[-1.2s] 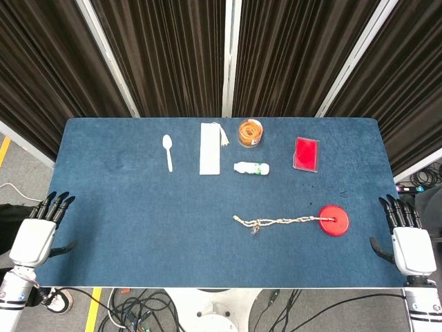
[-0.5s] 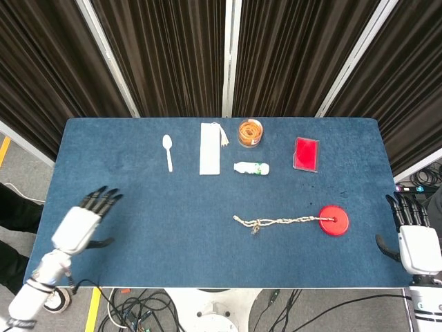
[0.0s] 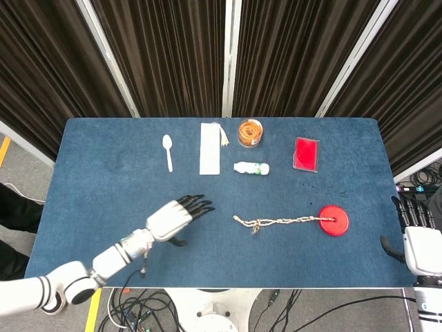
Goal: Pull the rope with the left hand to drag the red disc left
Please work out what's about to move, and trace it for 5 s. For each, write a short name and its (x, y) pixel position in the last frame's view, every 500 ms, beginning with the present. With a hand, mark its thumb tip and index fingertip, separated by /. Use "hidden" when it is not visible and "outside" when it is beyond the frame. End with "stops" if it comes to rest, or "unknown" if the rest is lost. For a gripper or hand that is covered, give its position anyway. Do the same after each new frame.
red disc: (334, 221) (334, 221) (334, 221) (333, 221) (331, 220) (331, 220) (329, 220) (311, 223) (203, 206) (143, 198) (116, 194)
knotted beige rope: (278, 221) (278, 221) (278, 221) (279, 222) (276, 223) (276, 223) (273, 225) (256, 225) (155, 190) (94, 184) (84, 188)
left robot hand: (186, 244)/(215, 208) (210, 244)/(241, 215) (217, 245)/(249, 217) (217, 245)/(248, 219) (220, 245)/(249, 221) (223, 246)/(250, 223) (223, 246)/(245, 227) (211, 233)/(222, 222) (108, 184)/(115, 174) (50, 178)/(56, 169) (56, 188)/(61, 176)

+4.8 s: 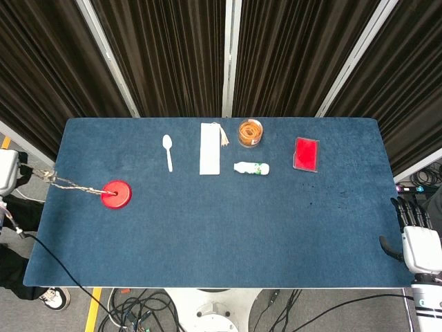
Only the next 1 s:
knotted beige rope: (66, 185) (110, 193) (125, 219)
left robot hand: (25, 181)/(30, 172) (104, 198)/(108, 182) (106, 212)/(118, 165)

